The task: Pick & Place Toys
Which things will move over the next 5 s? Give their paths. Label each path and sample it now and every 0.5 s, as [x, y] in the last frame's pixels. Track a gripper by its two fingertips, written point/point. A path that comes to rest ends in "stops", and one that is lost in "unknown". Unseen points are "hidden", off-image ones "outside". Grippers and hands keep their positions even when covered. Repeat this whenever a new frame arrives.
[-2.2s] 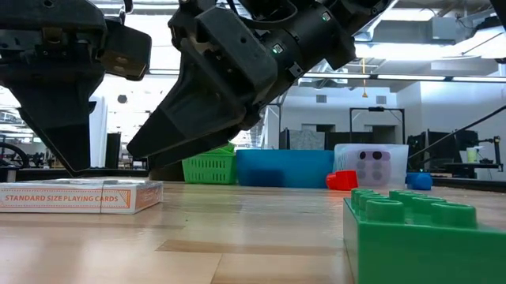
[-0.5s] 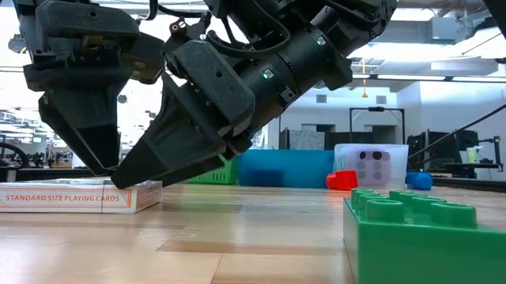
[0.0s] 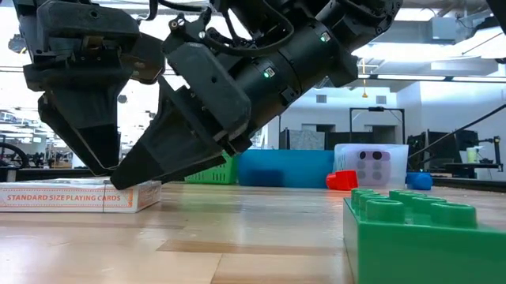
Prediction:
playing card box: [77, 196] [77, 195] [72, 196] [70, 195] [104, 135] [155, 48] [178, 55] [201, 62] [199, 67] [201, 17] [201, 5]
robot's left gripper: [104, 174]/[113, 168] [76, 171]/[80, 165] [79, 115]/[87, 102] [80, 94]/[87, 78] [78, 99]/[85, 84] [50, 111]/[53, 107] [52, 76]/[53, 64] [72, 65]/[74, 52] [100, 58]/[106, 45] [113, 58]/[126, 42] [116, 61]/[136, 36]
robot's right gripper: [121, 181]/[156, 181] [122, 182]/[157, 183] [106, 180]/[146, 183] [30, 211]/[91, 200] [115, 190]/[142, 190] [182, 17]/[205, 33] [218, 54]/[236, 64] [190, 59]/[205, 68] [190, 66]/[205, 76] [193, 16]/[209, 29] [195, 7]/[211, 21]

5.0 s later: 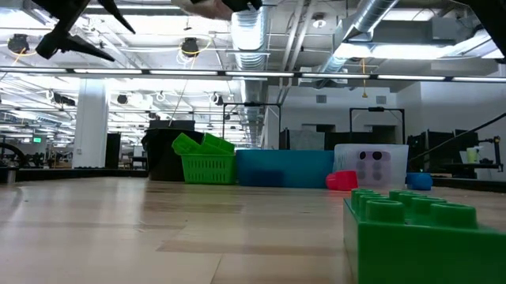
playing card box: [201, 5] [197, 2] [194, 1] [193, 0] [192, 0] [187, 16] [179, 41] [170, 67] [166, 99] hidden hidden
robot's left gripper: [116, 61]/[136, 36] [148, 18]/outside [175, 24]/outside [184, 19]/outside [188, 3]/outside [182, 8]/outside [170, 21]/[171, 14] [169, 59]/[172, 54] [165, 103]/[169, 100] [162, 104]/[167, 99] [161, 102]/[175, 87]
robot's right gripper: [195, 7]/[211, 21] outside/[204, 13] outside/[198, 8] outside/[197, 7] outside/[198, 10] outside/[229, 3] outside/[288, 3] [299, 2]/[311, 31] stops

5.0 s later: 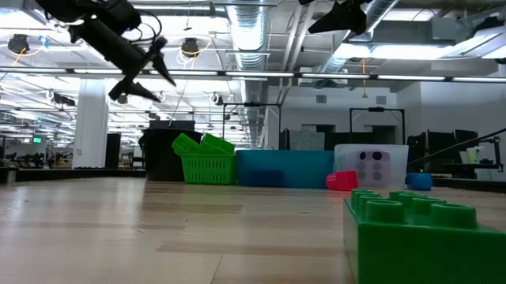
light green toy block: hidden hidden hidden hidden hidden hidden hidden hidden hidden [504, 176] [403, 111]
robot's left gripper: [161, 102]/[175, 87] [177, 39]/[182, 16] [203, 52]/[209, 26] [250, 49]/[257, 20] [255, 64]/[264, 35] [254, 57]/[262, 29] [254, 58]/[262, 29] [254, 58]/[262, 29] [254, 58]/[262, 29] [241, 59]/[250, 32] [181, 37]/[188, 13]
robot's right gripper: [299, 5]/[308, 31] outside/[315, 28] [421, 8]/[425, 45] outside outside outside/[499, 129] outside outside outside outside [350, 76]/[356, 87]

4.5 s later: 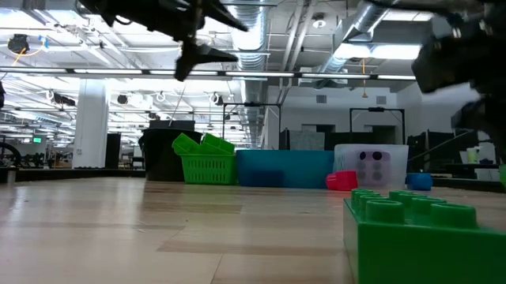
light green toy block: [504, 176] [403, 111] [302, 47] [252, 16] [238, 7] [233, 6] [237, 15] [237, 20] [235, 28] [232, 30] [232, 25]
robot's left gripper: [241, 59]/[250, 32] [181, 37]/[188, 13] [177, 41]/[185, 17] [175, 43]/[185, 22] [184, 36]/[192, 13] [196, 18]/outside [213, 21]/outside [227, 24]/outside [234, 34]/[239, 9] [232, 35]/[238, 9] [231, 30]/[235, 12]
robot's right gripper: outside [350, 76]/[356, 87] [255, 4]/[263, 17] [232, 40]/[238, 50] outside [219, 1]/[224, 14] [222, 7]/[226, 20] [225, 13]/[229, 26] [221, 29]/[227, 41] stops

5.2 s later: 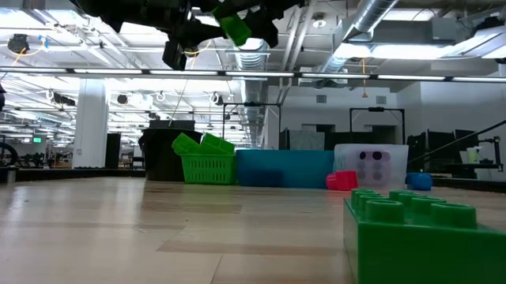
light green toy block: [232, 24] [231, 33] [218, 64] [199, 112] [198, 136] [203, 147] [207, 148] stops
robot's left gripper: [232, 28]/[235, 11] [231, 27]/[234, 13] [218, 72]/[222, 61] [200, 102]/[206, 94] [200, 133]/[208, 125] [197, 132]/[212, 118] [205, 53]/[212, 30] [222, 36]/[229, 10] [223, 24]/outside stops
robot's right gripper: [218, 25]/[225, 42] outside/[245, 16] outside outside/[278, 10] [264, 2]/[272, 20] [265, 2]/[273, 20] outside/[342, 6] [394, 25]/[415, 36] [414, 74]/[431, 84] [377, 138]/[389, 140] [335, 165]/[354, 177]

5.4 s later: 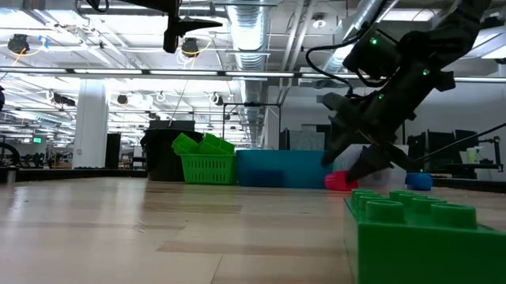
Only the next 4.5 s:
red toy block: [342, 181] [332, 170] [296, 123] [267, 87] [248, 91] [227, 103] [210, 90] [206, 24] hidden hidden
robot's left gripper: [223, 23]/outside [223, 23]/outside [222, 26]/outside [222, 25]/outside [205, 11]/outside [178, 14]/outside [176, 22]/outside [172, 32]/[180, 6] [192, 21]/outside [191, 12]/outside
robot's right gripper: [322, 167]/[344, 182] [330, 171]/[332, 172] [293, 111]/[293, 111] [261, 56]/[261, 56] [261, 76]/[261, 76] [222, 90]/[222, 90] [210, 88]/[210, 88] [210, 14]/[210, 14] outside outside

